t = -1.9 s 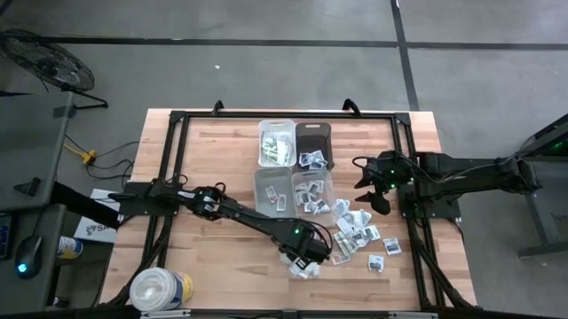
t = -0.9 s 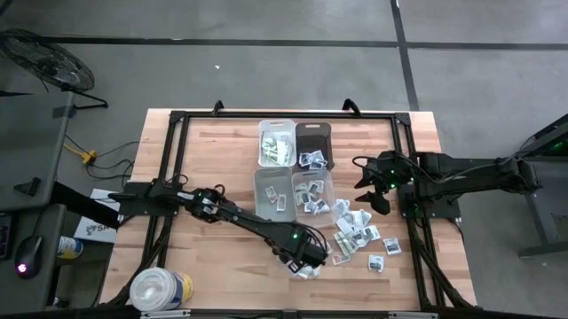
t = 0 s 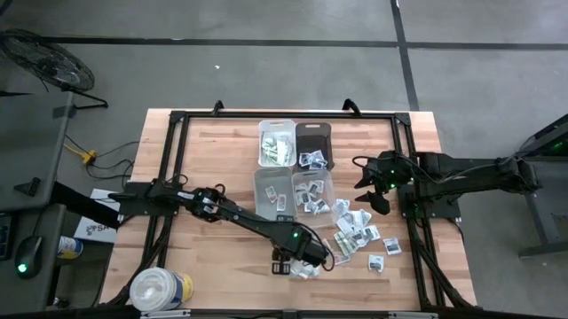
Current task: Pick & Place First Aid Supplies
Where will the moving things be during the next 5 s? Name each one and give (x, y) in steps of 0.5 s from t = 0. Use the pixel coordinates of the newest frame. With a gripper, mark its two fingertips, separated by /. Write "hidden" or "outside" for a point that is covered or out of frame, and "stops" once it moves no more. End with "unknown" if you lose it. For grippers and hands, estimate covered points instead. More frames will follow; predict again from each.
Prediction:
robot's left gripper: (281, 240)/(281, 249) (282, 241)/(280, 250) (281, 248)/(279, 257) (279, 252)/(278, 255) (279, 252)/(279, 252) (287, 245)/(287, 245) (284, 213)/(284, 213) (284, 161)/(284, 161) (288, 140)/(288, 140) (291, 138)/(291, 138) (291, 148)/(291, 148)

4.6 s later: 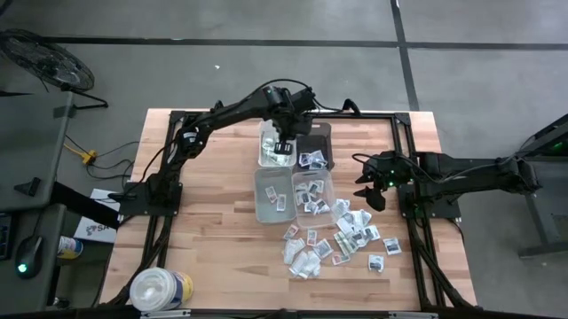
robot's left gripper: (293, 137)/(293, 137) (290, 146)/(290, 146) (281, 151)/(281, 151) (282, 146)/(282, 146) (281, 153)/(281, 154) (283, 145)/(284, 153) (282, 165)/(280, 174) (286, 206)/(287, 216) (288, 232)/(292, 241) (296, 243)/(301, 250) (279, 235)/(286, 242)
robot's right gripper: (354, 194)/(356, 183) (355, 192)/(357, 181) (351, 183)/(352, 173) (346, 186)/(347, 176) stops

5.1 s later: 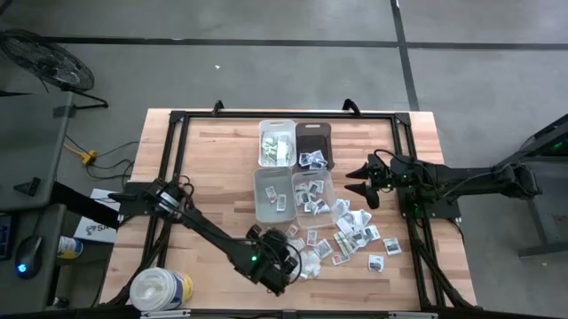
robot's left gripper: (281, 235)/(288, 242) (286, 234)/(293, 240) (292, 233)/(298, 240) (292, 235)/(296, 240) (294, 239)/(295, 239) (301, 240)/(301, 240) (291, 227)/(291, 227) (286, 208)/(286, 208) (287, 195)/(287, 195) (284, 198)/(284, 198) (277, 199)/(277, 199)

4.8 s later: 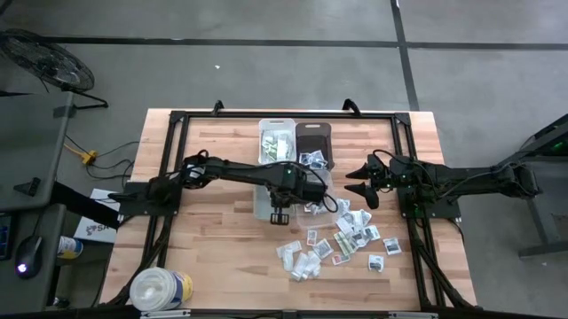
robot's left gripper: (280, 199)/(280, 199) (277, 198)/(276, 201) (276, 187)/(275, 194) (279, 180)/(279, 188) (272, 201)/(271, 208) (270, 233)/(268, 240) (286, 253)/(283, 260) (289, 261)/(287, 268) (288, 260)/(286, 267) (291, 260)/(289, 267) (289, 265)/(287, 271)

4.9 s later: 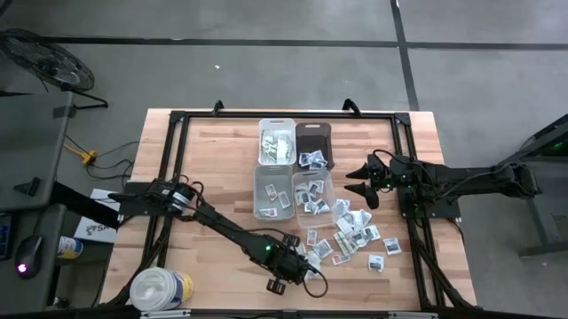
robot's left gripper: (289, 264)/(287, 271) (288, 267)/(287, 269) (289, 268)/(289, 268) (298, 267)/(298, 268) (298, 252)/(298, 252) (296, 222)/(296, 222) (288, 177)/(287, 177) (281, 147)/(281, 147) (280, 148)/(279, 148) (280, 148)/(277, 154) (281, 148)/(277, 158)

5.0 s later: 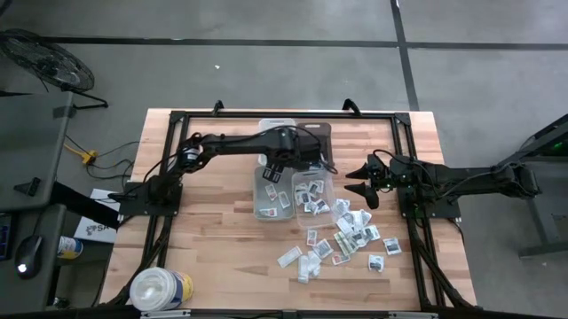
robot's left gripper: (281, 148)/(277, 158) (286, 173)/(277, 181) (289, 219)/(278, 223) (291, 242)/(280, 246) (293, 252)/(282, 256) (294, 259)/(284, 263) (293, 258)/(285, 261) (287, 260)/(287, 260) (288, 259)/(285, 260) stops

